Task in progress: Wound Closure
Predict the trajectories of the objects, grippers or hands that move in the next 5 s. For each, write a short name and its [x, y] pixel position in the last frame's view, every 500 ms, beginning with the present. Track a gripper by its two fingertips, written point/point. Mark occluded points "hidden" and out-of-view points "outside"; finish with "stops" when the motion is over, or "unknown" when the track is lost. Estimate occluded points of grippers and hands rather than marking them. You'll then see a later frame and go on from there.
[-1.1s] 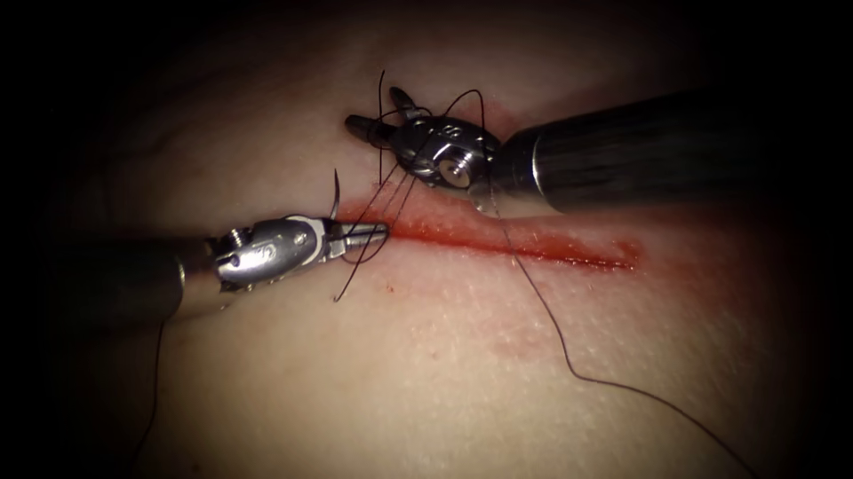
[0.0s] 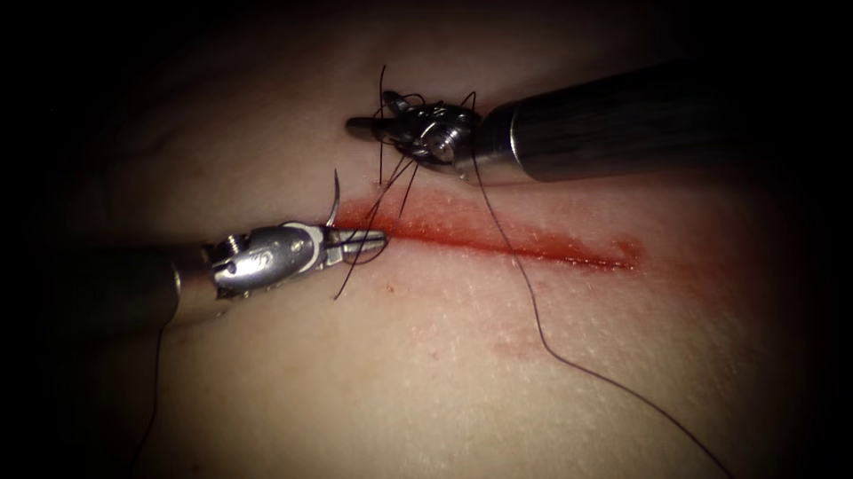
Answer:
black suture thread: [480, 253] [477, 253] [471, 266] [458, 271] [445, 277] [393, 243] [359, 232] [339, 245] [333, 287] [345, 299] [357, 310]
left gripper: [385, 236]/[385, 245] [381, 237]/[381, 246] [375, 224]/[375, 232] [367, 172]/[367, 180] [359, 120]/[360, 129] [361, 63]/[363, 71] [364, 0]/[365, 7] outside outside outside outside
right gripper: [346, 126]/[386, 93] [361, 121]/[367, 114] [364, 141]/[368, 134] [355, 176]/[359, 168] [346, 210]/[350, 202] [333, 270]/[337, 262] [313, 337]/[319, 327] [321, 418]/[327, 408] outside outside outside

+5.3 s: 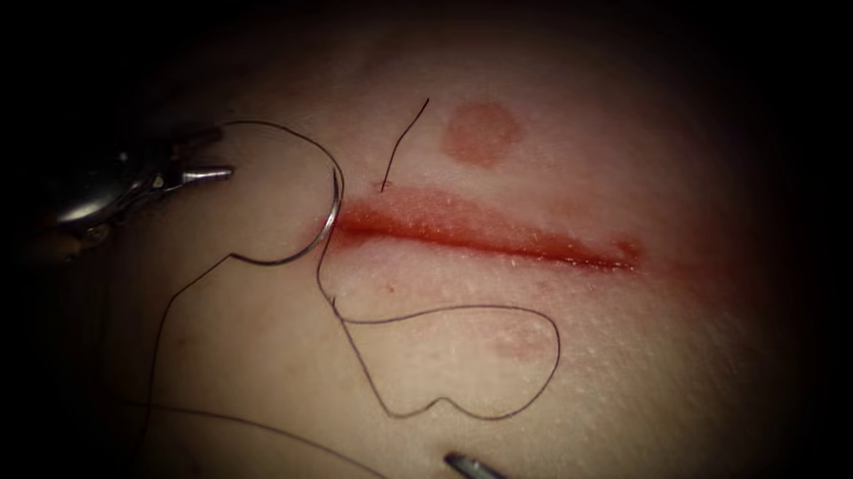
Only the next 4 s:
left gripper: [221, 132]/[232, 172] [173, 247]/[173, 314] [341, 241]/[341, 313] [326, 228]/[320, 300] [313, 232]/[306, 306] [309, 240]/[302, 313] stops
right gripper: [445, 460]/[450, 455] [541, 411]/[546, 406] [529, 389]/[550, 301] [535, 354]/[545, 259] [527, 347]/[531, 248] [518, 341]/[518, 241] stops

